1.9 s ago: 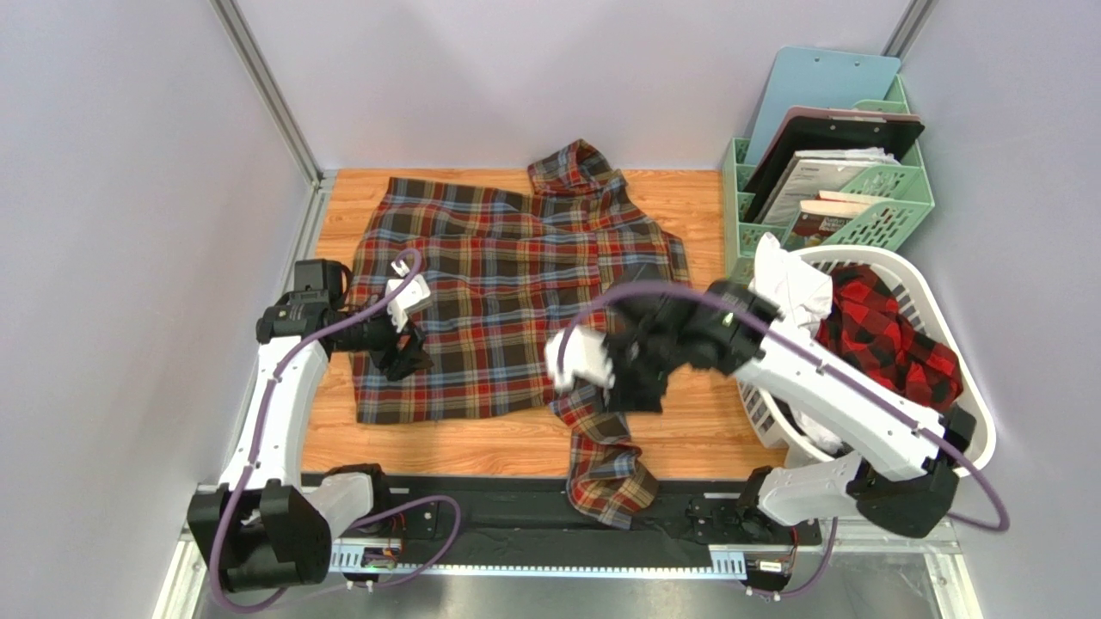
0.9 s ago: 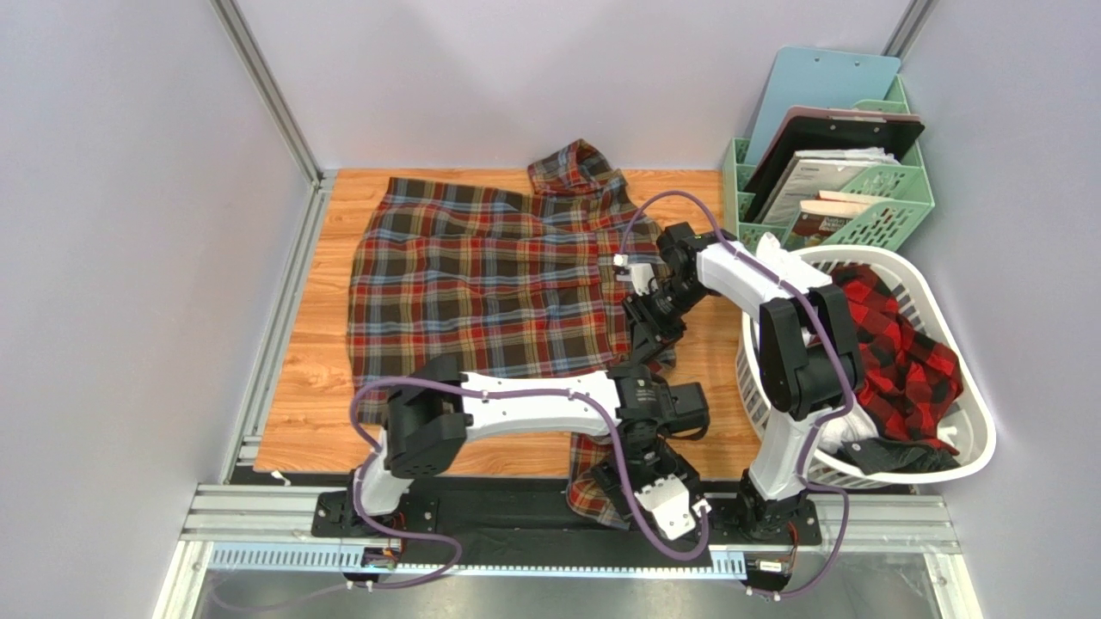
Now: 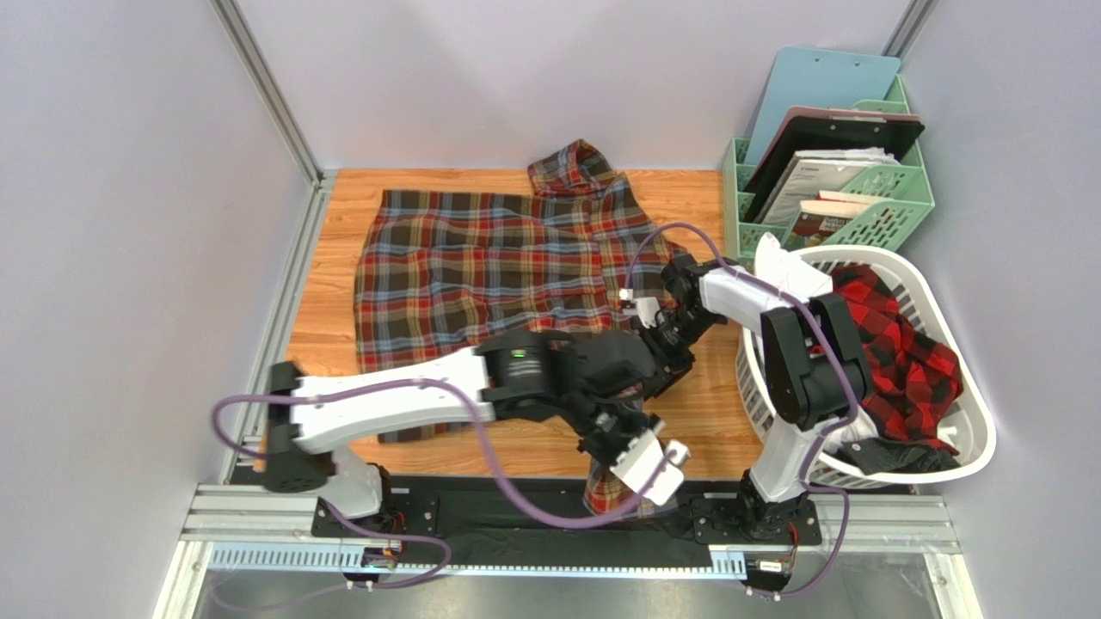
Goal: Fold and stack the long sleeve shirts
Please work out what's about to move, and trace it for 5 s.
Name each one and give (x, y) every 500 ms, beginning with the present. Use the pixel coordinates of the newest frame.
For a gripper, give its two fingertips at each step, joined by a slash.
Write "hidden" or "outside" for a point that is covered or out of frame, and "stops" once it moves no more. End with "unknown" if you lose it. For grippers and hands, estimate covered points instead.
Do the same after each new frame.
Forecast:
robot's left gripper: (647, 468)/(647, 468) (615, 387)/(615, 387) (566, 358)/(570, 359) (549, 348)/(553, 348) (472, 327)/(477, 330) (435, 312)/(435, 312) (511, 317)/(518, 337) (533, 344)/(538, 369) (536, 366)/(539, 376) (541, 355)/(541, 355) (535, 362)/(535, 362)
robot's right gripper: (643, 398)/(652, 395) (651, 374)/(661, 368) (638, 377)/(656, 361) (603, 376)/(624, 365) (614, 360)/(634, 349) (615, 342)/(632, 334) (617, 332)/(634, 322) (622, 348)/(638, 341) (629, 350)/(646, 345) (613, 353)/(639, 347) (564, 369)/(582, 353)

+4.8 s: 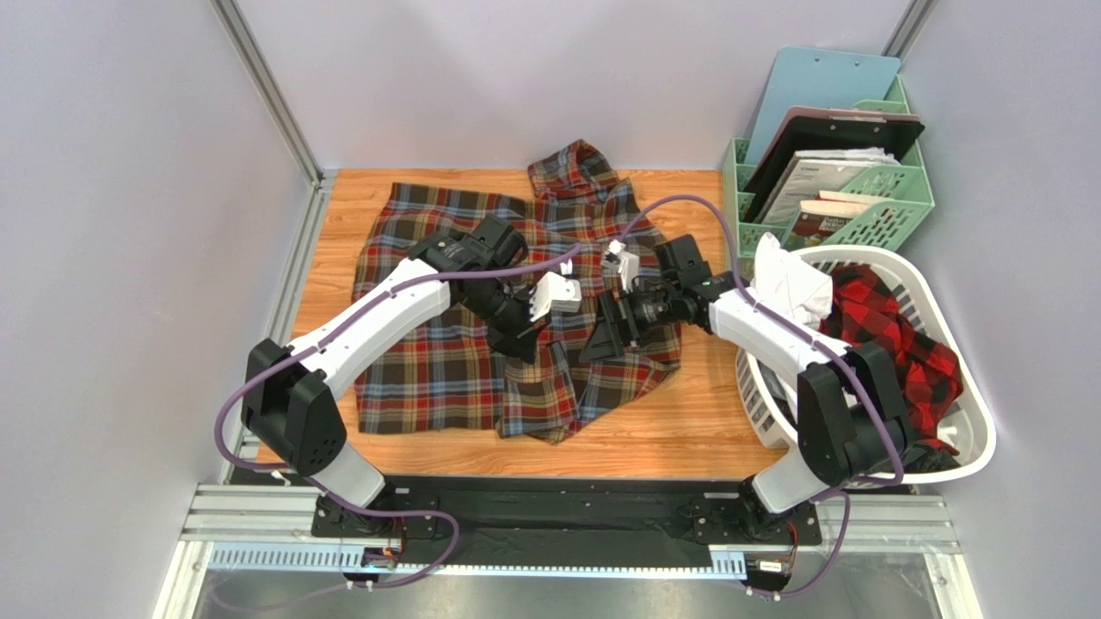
brown plaid long sleeve shirt: (516, 303) (516, 303) (516, 300) (519, 303) (520, 306) (521, 306) (524, 300) (528, 286) (527, 276) stops
robot's left gripper: (536, 362)/(536, 362) (534, 359)/(534, 359) (472, 335)/(479, 359) (405, 400)/(412, 422) (383, 421)/(385, 442) (382, 434)/(382, 434) (377, 430)/(377, 430) (383, 350)/(383, 350) (387, 309)/(387, 309) (382, 302)/(382, 302) (387, 289)/(387, 289)
robot's right gripper: (579, 361)/(600, 350) (552, 384)/(560, 374) (595, 335)/(595, 335) (663, 386)/(663, 386) (655, 413)/(655, 413) (671, 424)/(671, 424) (695, 413)/(695, 413) (641, 254)/(641, 254) (600, 162)/(600, 162) (585, 150)/(585, 150) (599, 145)/(599, 145)

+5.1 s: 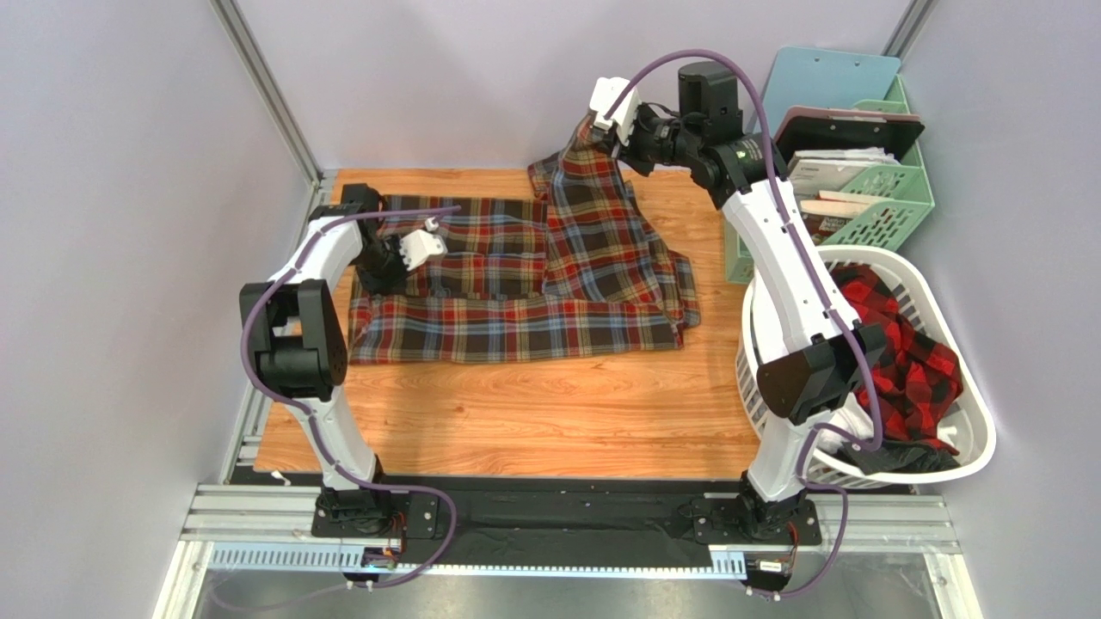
brown plaid long sleeve shirt: (528, 267) (528, 265) (528, 263) (528, 264) (528, 261) (528, 261) (527, 267) (525, 270) (523, 271) (529, 301) (530, 306)
robot's left gripper: (388, 294)/(388, 294) (386, 290)/(386, 290) (386, 289)/(386, 289) (386, 309)/(386, 309) (380, 277)/(380, 277) (380, 281)/(380, 281) (379, 282)/(380, 285) (374, 321)/(383, 330) (369, 341)/(375, 348) (370, 338)/(377, 348) (388, 307)/(395, 320)
robot's right gripper: (600, 145)/(600, 145) (602, 132)/(602, 132) (605, 131)/(605, 131) (600, 150)/(600, 150) (607, 109)/(607, 109) (598, 104)/(598, 104) (589, 161)/(589, 161) (586, 259)/(586, 259) (596, 322)/(596, 322) (611, 362)/(611, 362) (616, 269)/(616, 269)

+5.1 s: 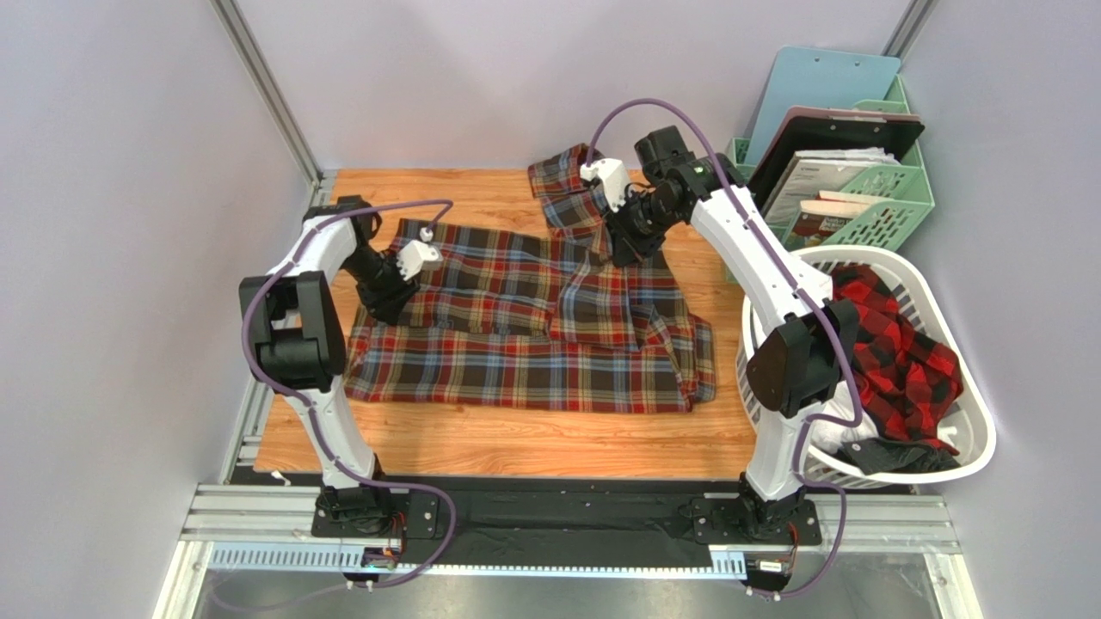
robot's left gripper: (390, 310)/(396, 324) (390, 327)/(390, 329) (388, 317)/(388, 317) (386, 304)/(391, 315) (381, 261)/(400, 274) (382, 289)/(406, 297) (408, 301)/(429, 308) (424, 331)/(445, 334) (438, 359)/(458, 358) (449, 369)/(460, 367) (477, 318)/(477, 318)
robot's right gripper: (618, 263)/(618, 263) (620, 243)/(620, 243) (630, 217)/(630, 217) (626, 202)/(626, 202) (535, 286)/(535, 286) (467, 321)/(482, 310) (501, 338)/(512, 322) (567, 328)/(577, 320) (589, 329)/(600, 322) (598, 322)/(609, 315) (614, 310)/(623, 305)

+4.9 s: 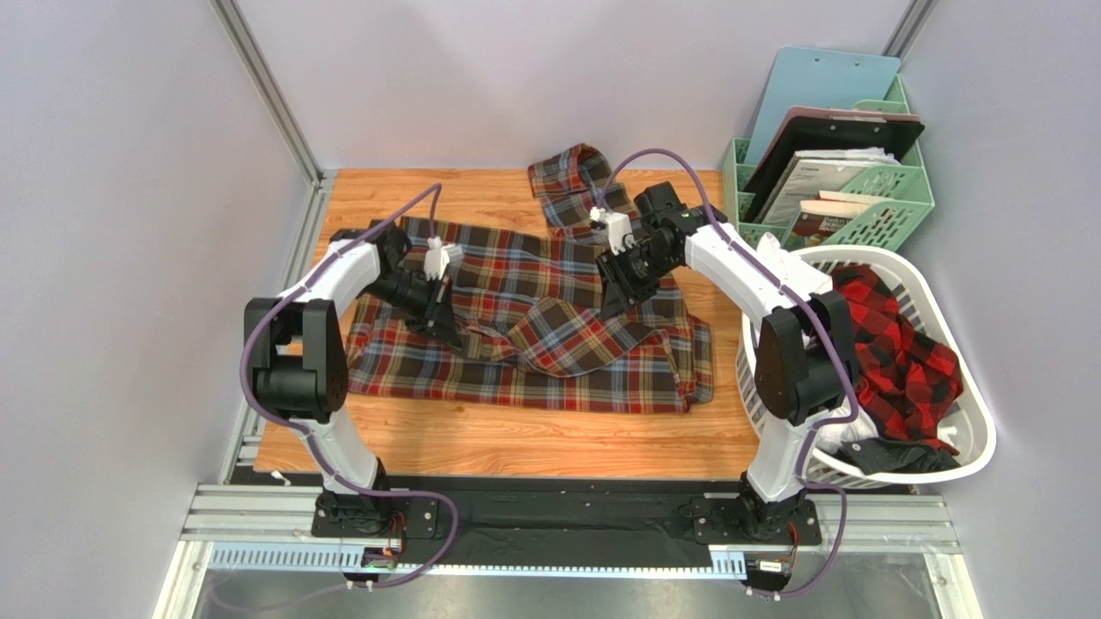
brown plaid long sleeve shirt: (530, 306) (530, 303) (530, 303) (530, 306) (530, 306) (530, 306) (530, 306) (530, 306) (529, 335) stops
robot's left gripper: (463, 346)/(463, 346) (537, 226)/(537, 226) (565, 213)/(565, 213) (493, 307)/(493, 307) (459, 311)/(459, 311) (425, 333)/(425, 333) (393, 326)/(395, 336) (394, 328)/(395, 331) (380, 377)/(380, 378) (360, 221)/(387, 249) (367, 196)/(397, 213)
robot's right gripper: (605, 317)/(614, 312) (651, 273)/(661, 270) (667, 268)/(677, 265) (667, 272)/(678, 269) (667, 284)/(677, 282) (667, 304)/(676, 302) (648, 326)/(655, 323) (630, 338)/(635, 335) (636, 377)/(641, 373) (642, 234)/(655, 229) (627, 245)/(644, 241)

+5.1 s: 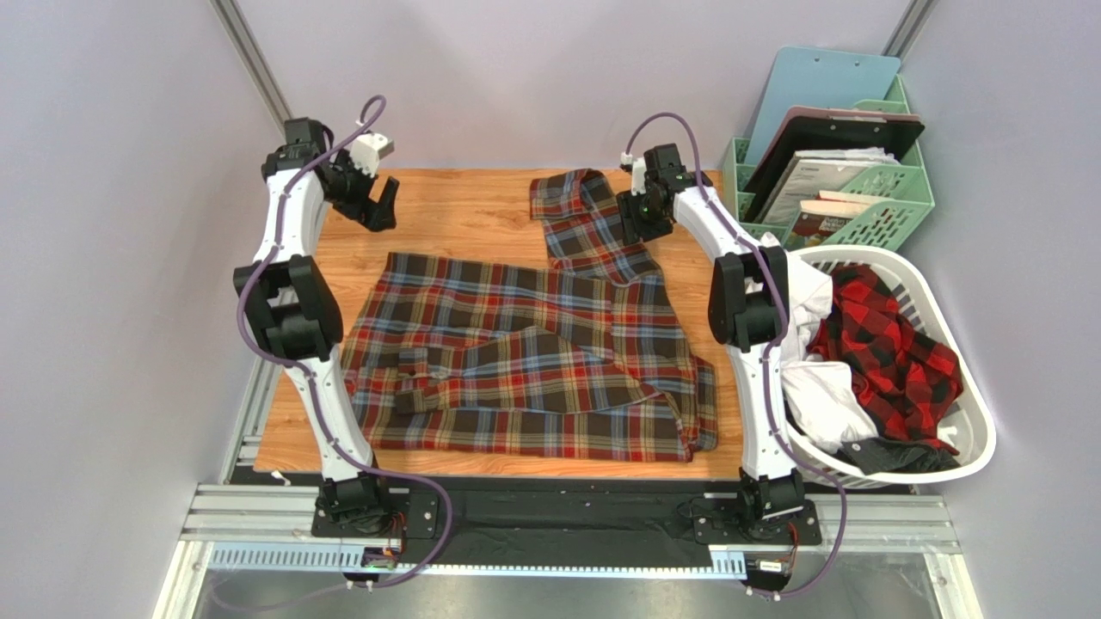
robot's left gripper: (367, 205)/(397, 224) (383, 240)/(403, 260) (388, 241)/(403, 261) (394, 239)/(404, 257) (406, 255)/(406, 256) (403, 251)/(403, 251) (388, 242)/(388, 242) (372, 256)/(372, 256) (375, 224)/(385, 251) (397, 228)/(401, 249) (407, 250)/(407, 250)
robot's right gripper: (628, 244)/(645, 240) (628, 245)/(642, 242) (634, 246)/(634, 246) (633, 247)/(633, 247) (634, 245)/(634, 245) (634, 231)/(634, 231) (637, 204)/(637, 204) (646, 223)/(646, 223) (644, 247)/(644, 247) stops

